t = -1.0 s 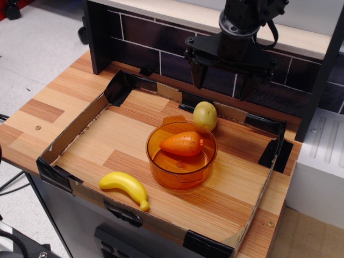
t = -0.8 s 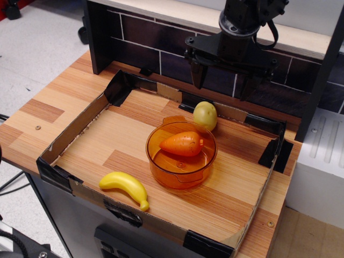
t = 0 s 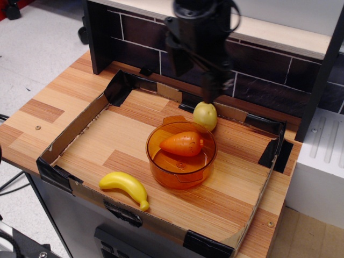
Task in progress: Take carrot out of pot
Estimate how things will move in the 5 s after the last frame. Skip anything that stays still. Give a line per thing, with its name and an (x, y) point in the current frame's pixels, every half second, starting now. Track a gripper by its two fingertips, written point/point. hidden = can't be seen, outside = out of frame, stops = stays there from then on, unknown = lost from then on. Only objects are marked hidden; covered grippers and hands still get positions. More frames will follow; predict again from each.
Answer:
orange toy carrot: (183, 144) (183, 144) (183, 144) (184, 145) (187, 149) (191, 154) (193, 154) (206, 118) (245, 105) (253, 123) (246, 138)
black robot gripper: (180, 75)/(210, 102) (171, 84)/(183, 114) (181, 110)/(183, 144) (187, 128)/(189, 162) (187, 137)/(189, 171) (188, 144)/(187, 173) (189, 149)/(187, 173) (198, 113)/(200, 136) (231, 101)/(238, 122) (237, 119)/(247, 139) (229, 131)/(239, 151)

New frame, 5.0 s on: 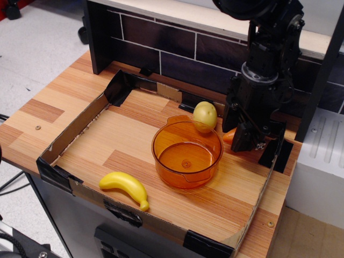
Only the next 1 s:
orange toy carrot: (246, 138) (246, 140) (246, 149)
black robot gripper: (229, 131)/(239, 151) (231, 133)/(248, 161) (241, 112)/(261, 143)

